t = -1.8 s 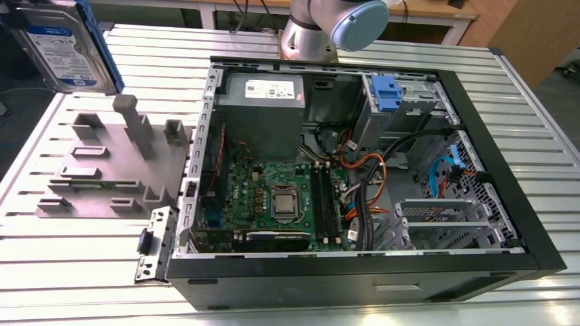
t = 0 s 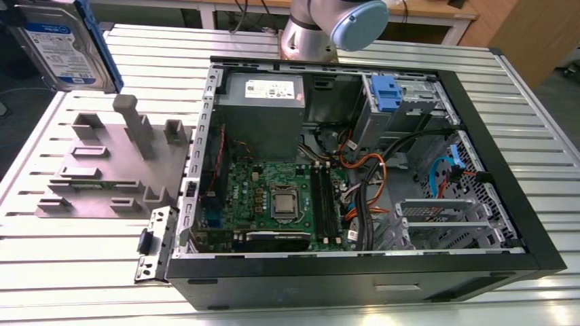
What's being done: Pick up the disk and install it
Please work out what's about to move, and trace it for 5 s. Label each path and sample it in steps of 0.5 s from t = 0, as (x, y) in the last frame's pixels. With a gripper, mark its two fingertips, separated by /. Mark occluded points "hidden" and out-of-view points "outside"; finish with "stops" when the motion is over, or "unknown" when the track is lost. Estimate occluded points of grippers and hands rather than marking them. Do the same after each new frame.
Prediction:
gripper: (31, 14)/(20, 24) (30, 13)/(20, 23) (30, 12)/(19, 23) (29, 11)/(19, 22) (28, 10)/(17, 20) (26, 6)/(15, 17) (25, 5)/(14, 15) stops

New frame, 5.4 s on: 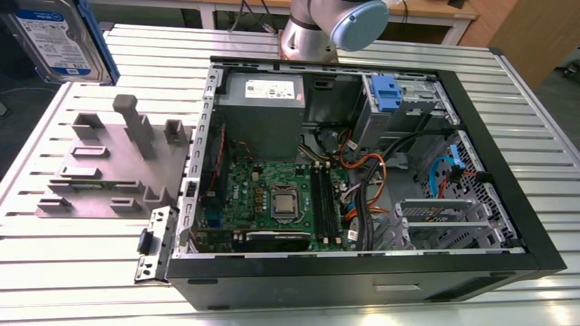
gripper: (23, 1)/(12, 11) (23, 0)/(11, 11) outside/(11, 10) outside/(10, 9) outside/(9, 8) outside/(8, 6) outside/(7, 4) stops

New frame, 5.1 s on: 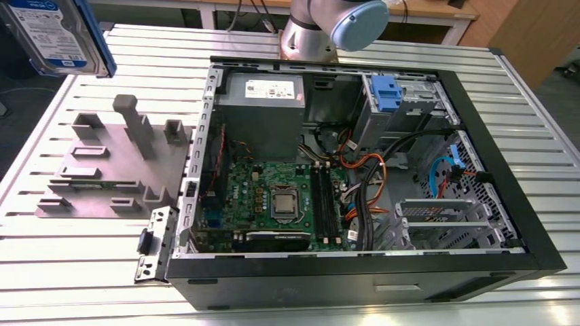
hard disk in blue caddy: (56, 25) (55, 24) (55, 22) (54, 21) (54, 20) (53, 19) (52, 18) stops

